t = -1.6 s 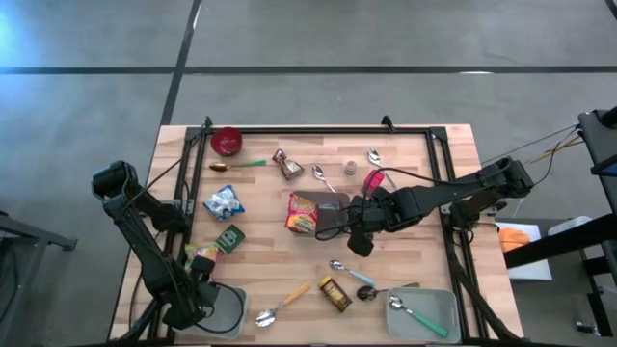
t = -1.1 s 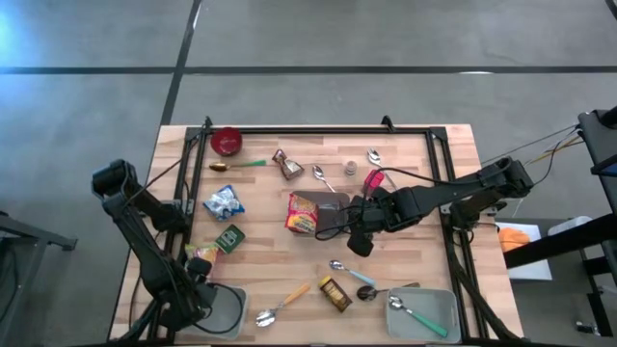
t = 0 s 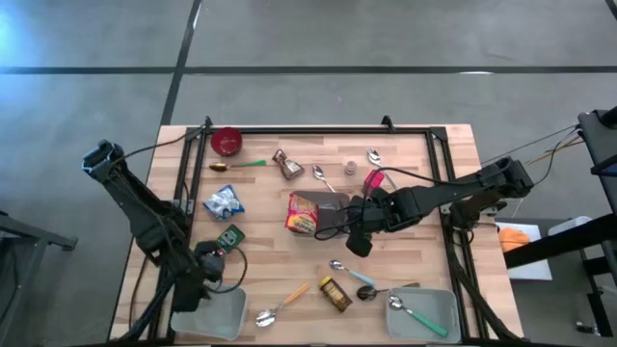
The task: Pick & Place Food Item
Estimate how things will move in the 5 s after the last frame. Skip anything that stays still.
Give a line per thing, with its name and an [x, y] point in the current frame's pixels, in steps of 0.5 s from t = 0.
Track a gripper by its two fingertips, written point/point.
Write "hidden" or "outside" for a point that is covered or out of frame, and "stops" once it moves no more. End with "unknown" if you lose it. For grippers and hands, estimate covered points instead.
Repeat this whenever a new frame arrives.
dark metal spoon: [384, 290] [384, 290] [384, 290] [384, 290] [384, 290] [384, 290] [384, 290] [384, 290] [384, 289] [382, 286] [378, 279]
robot's left gripper: [216, 282]/[211, 298] [254, 240]/[255, 254] [269, 215]/[272, 226] [267, 215]/[270, 228] [267, 216]/[268, 229] stops
robot's right gripper: [351, 230]/[358, 217] [338, 232]/[345, 219] [355, 240]/[357, 225] [370, 280]/[372, 266] [377, 295]/[379, 281] [375, 301]/[377, 286] [377, 296]/[379, 281] [379, 295]/[380, 280] [380, 288]/[381, 283] [379, 282]/[379, 282] [371, 278]/[372, 277]

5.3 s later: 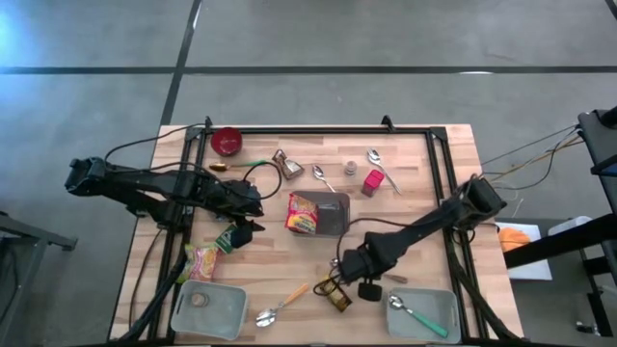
dark metal spoon: [375, 273] [377, 262] [383, 259] [409, 290] [423, 308] [426, 310] [426, 310] [425, 311] [423, 312] [418, 312] [411, 312]
light grey tray: [423, 315] [423, 315] [423, 315] [423, 315] [423, 315] [423, 315] [421, 315] [419, 314] [416, 313] [412, 312] [411, 311]
teal-handled spoon: [417, 316] [417, 316] [417, 316] [417, 316] [417, 316] [417, 316] [416, 316] [414, 315] [411, 315] [408, 314] [405, 313]
robot's right gripper: [367, 271]/[367, 270] [359, 250]/[359, 250] [375, 256]/[375, 255] [405, 294]/[405, 294] [408, 302]/[408, 302] [411, 306]/[412, 306] [412, 305]/[412, 304] [410, 305]/[410, 305] [409, 308]/[409, 307] [407, 305]/[408, 305] [402, 301]/[402, 301]

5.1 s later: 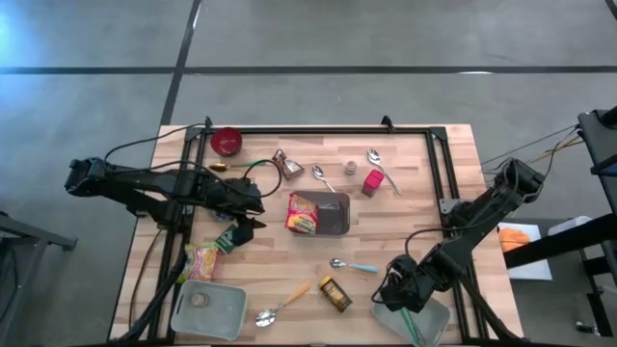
dark metal spoon: [410, 311] [409, 308] [406, 307] [407, 307] [407, 307] [405, 307] [404, 305] stops
robot's left gripper: [264, 212]/[265, 226] [264, 212]/[265, 226] [264, 212]/[265, 226] [264, 212]/[265, 226] [264, 212]/[265, 226] [264, 212]/[265, 226] [264, 212]/[265, 226] [271, 213]/[272, 227] [263, 217]/[264, 230] [234, 199]/[243, 209] [243, 194]/[247, 208]
robot's right gripper: [402, 301]/[402, 301] [404, 298]/[404, 297] [401, 298]/[401, 298] [404, 295]/[404, 295] [403, 296]/[404, 295] [395, 303]/[403, 299] [396, 305]/[406, 299] [400, 267]/[410, 259] [379, 237]/[388, 227] [370, 210]/[378, 199] [369, 208]/[377, 197]

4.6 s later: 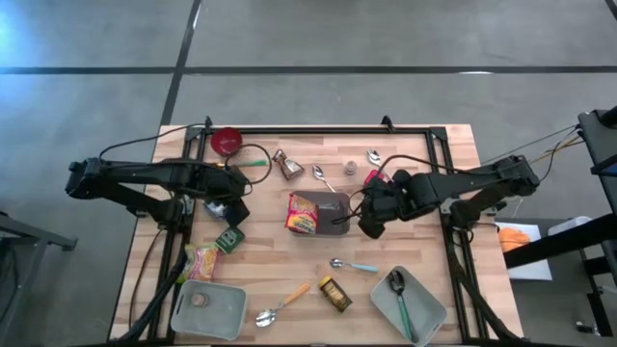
blue snack bag: [224, 202] [223, 203] [223, 203] [221, 202] [218, 199] [216, 198] hidden [258, 180] [287, 176] [303, 183] [306, 192]
robot's left gripper: [235, 192]/[243, 204] [241, 194]/[245, 208] [244, 202]/[241, 216] [240, 206]/[235, 219] [239, 200]/[237, 205] [236, 200]/[236, 200] [254, 190]/[254, 190] [267, 171]/[267, 171] [293, 160]/[293, 160] [310, 175]/[310, 175] [312, 182]/[312, 182]

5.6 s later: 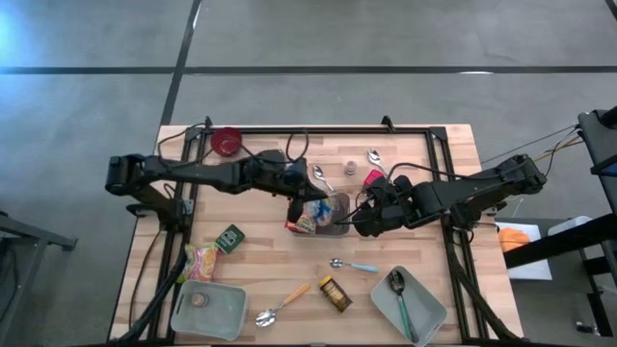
robot's left gripper: [327, 198]/[327, 198] [324, 209]/[324, 209] [313, 212]/[313, 212] [313, 207]/[313, 210] [308, 199]/[310, 209] [297, 196]/[299, 207] [288, 202]/[291, 211] [284, 200]/[287, 209] stops
robot's right gripper: [360, 204]/[371, 195] [360, 204]/[371, 196] [360, 205]/[371, 196] [361, 206]/[371, 197] [361, 205]/[371, 197] [364, 208]/[366, 195] [364, 198]/[363, 183] [377, 195]/[364, 177] [378, 189]/[365, 175] [378, 189]/[368, 179] [377, 192]/[372, 181]

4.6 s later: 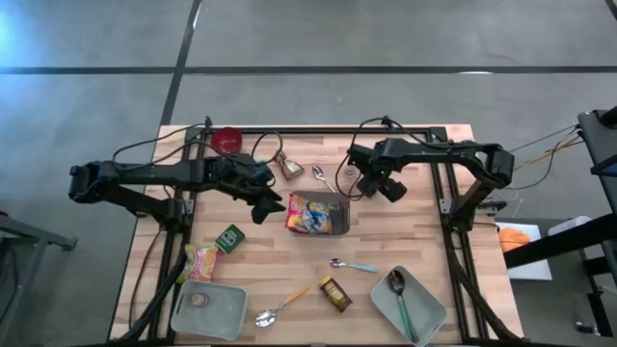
pink-lidded spice jar: [372, 183] [371, 186] [358, 185] [335, 194] [321, 198] [313, 199] [306, 201] [303, 201] [303, 195] [298, 170] [294, 151]
robot's left gripper: [281, 201]/[284, 210] [281, 198]/[285, 207] [290, 185]/[293, 196] [294, 189]/[295, 200] [297, 189]/[297, 202] [303, 192]/[302, 209] [305, 201]/[303, 216] [305, 207]/[302, 216] [302, 205]/[300, 214] [302, 170]/[299, 180] [298, 150]/[294, 161]
robot's right gripper: [378, 189]/[369, 180] [376, 192]/[372, 181] [358, 189]/[360, 179] [335, 196]/[338, 186] [326, 200]/[329, 190] [314, 204]/[317, 194] [310, 209]/[311, 199] [309, 209]/[310, 199] [309, 203]/[312, 187] [311, 163]/[320, 147] [306, 151]/[317, 133]

